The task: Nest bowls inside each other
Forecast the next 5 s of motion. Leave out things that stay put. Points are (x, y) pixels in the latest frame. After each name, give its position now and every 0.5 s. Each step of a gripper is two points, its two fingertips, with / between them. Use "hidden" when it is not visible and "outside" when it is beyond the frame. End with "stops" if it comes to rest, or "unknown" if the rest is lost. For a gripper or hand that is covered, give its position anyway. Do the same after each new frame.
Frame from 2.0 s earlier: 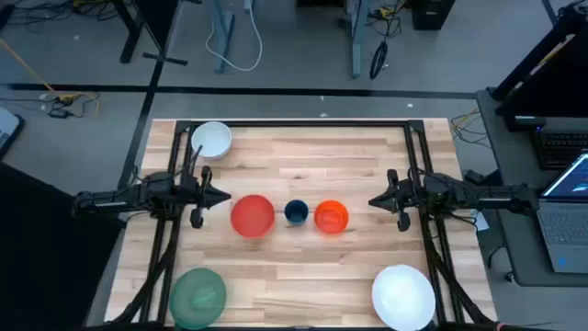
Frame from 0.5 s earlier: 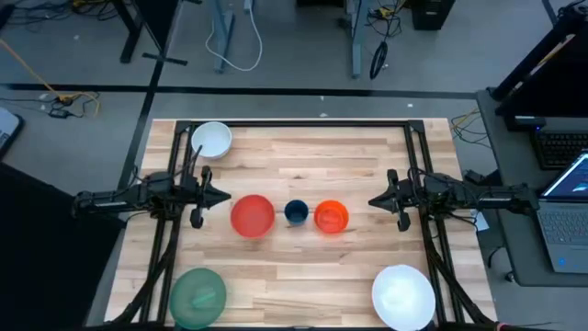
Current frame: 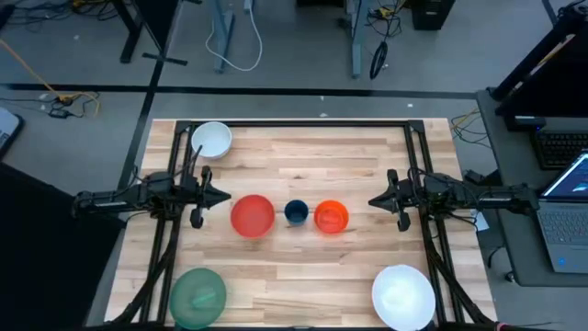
robot's left gripper: (231, 198)/(231, 198) (231, 198)/(231, 198) (231, 198)/(231, 198) (231, 198)/(231, 198) (231, 198)/(231, 198) (231, 198)/(231, 198) (231, 197)/(231, 197) (231, 196)/(231, 196) (231, 195)/(231, 195) (231, 195)/(231, 195) (221, 181)/(221, 181)
robot's right gripper: (368, 203)/(368, 203) (368, 203)/(368, 203) (368, 203)/(368, 203) (368, 203)/(368, 203) (368, 203)/(368, 203) (368, 203)/(368, 203) (368, 203)/(368, 203) (368, 203)/(368, 203) (368, 203)/(368, 203) (369, 201)/(369, 201) (380, 184)/(380, 184)

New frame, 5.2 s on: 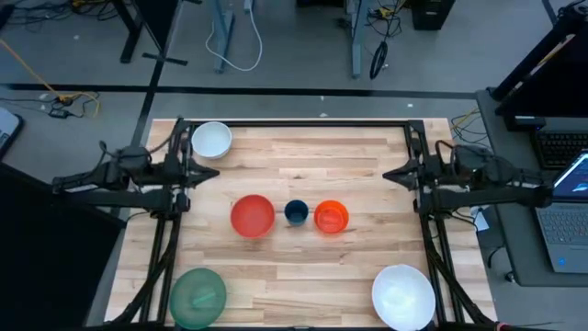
robot's left gripper: (221, 173)/(221, 173) (233, 157)/(233, 157) (266, 178)/(266, 178) (292, 187)/(292, 187) (290, 198)/(290, 198) (290, 211)/(290, 211) (267, 234)/(267, 234) (214, 252)/(214, 252) (210, 268)/(210, 269) (214, 262)/(212, 280) (205, 264)/(200, 282)
robot's right gripper: (382, 175)/(382, 175) (376, 165)/(376, 165) (366, 163)/(366, 163) (366, 159)/(366, 159) (371, 189)/(371, 189) stops

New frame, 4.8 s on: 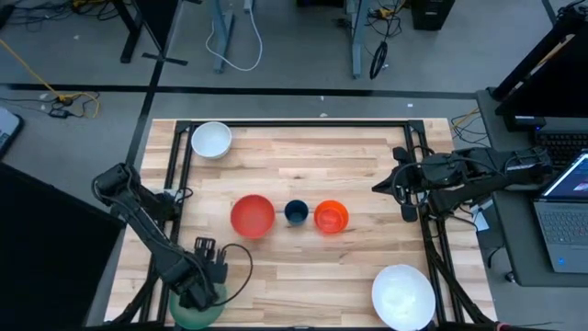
green bowl: (198, 298) (198, 298) (198, 296) (207, 294) (218, 294) (237, 273) (250, 254) (256, 246) stops
robot's left gripper: (210, 263)/(205, 281) (205, 263)/(201, 280) (206, 269)/(206, 272) (209, 272)/(209, 272) (216, 274)/(216, 274) (246, 240)/(246, 240) (260, 217)/(260, 217) (264, 214)/(264, 214) stops
robot's right gripper: (372, 190)/(372, 190) (372, 190)/(372, 190) (372, 190)/(372, 190) (373, 192)/(373, 192) (381, 206)/(381, 206) (387, 228)/(387, 228) (385, 245)/(385, 245) (399, 253)/(399, 251) (407, 266)/(407, 255) (405, 272)/(407, 259) (401, 274)/(405, 261)

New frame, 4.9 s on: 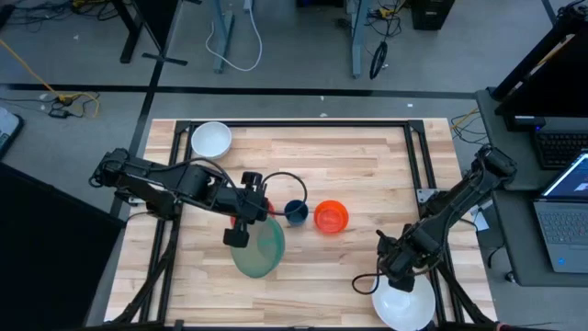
large white bowl: (403, 298) (403, 298) (396, 300) (388, 302) (379, 293) (360, 282) (349, 273) (341, 272) (331, 275) stops
robot's right gripper: (402, 273)/(406, 259) (396, 281)/(399, 268) (393, 280)/(396, 271) (393, 276)/(393, 275) (383, 268)/(383, 268) (365, 260)/(366, 259) (353, 253)/(354, 252) (347, 250)/(347, 249) (332, 250)/(332, 249) (333, 249)/(333, 247) (326, 246)/(327, 242)

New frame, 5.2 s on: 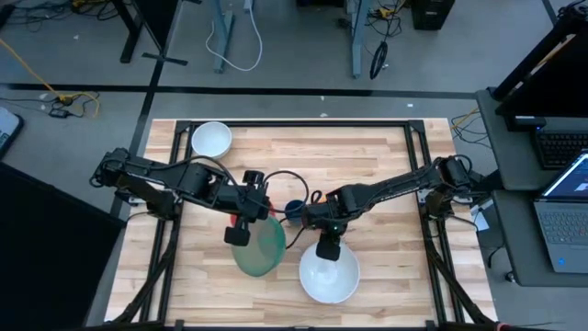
green bowl: (258, 246) (261, 242) (284, 254) (307, 255) (319, 265) (323, 265) (325, 266) (327, 267) stops
robot's left gripper: (267, 213)/(267, 213) (270, 208)/(270, 208) (293, 220)/(293, 220) (315, 220)/(315, 220) (328, 236)/(328, 236) (329, 236)/(329, 236) (329, 239)/(329, 239) (331, 237)/(330, 243) (330, 241)/(329, 247) (301, 212)/(300, 216) (265, 191)/(265, 194)
robot's right gripper: (325, 242)/(327, 237) (345, 205)/(347, 200) (360, 159)/(364, 155) (367, 148)/(370, 144) (363, 145)/(367, 141) (357, 142)/(360, 137) (356, 141)/(359, 137) stops

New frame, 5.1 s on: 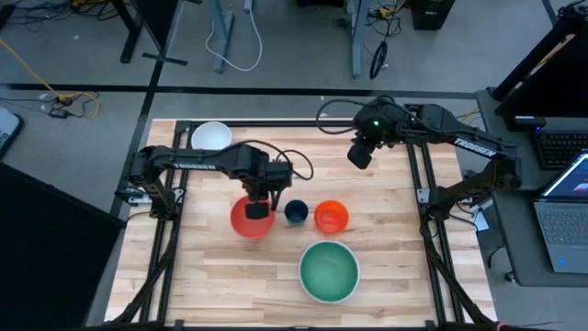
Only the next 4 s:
robot's left gripper: (263, 191)/(263, 194) (243, 153)/(244, 156) (224, 142)/(226, 144) (226, 152)/(230, 156) (223, 150)/(230, 156) (220, 146)/(227, 151) (225, 148)/(228, 150) (230, 150)/(230, 150) (230, 152)/(230, 152)
robot's right gripper: (352, 140)/(355, 136) (351, 143)/(354, 138) (350, 145)/(353, 140) (350, 146)/(352, 141) (347, 146)/(350, 141) (338, 159)/(340, 154) (310, 180)/(312, 175) (290, 197)/(291, 192) (286, 196)/(287, 190)

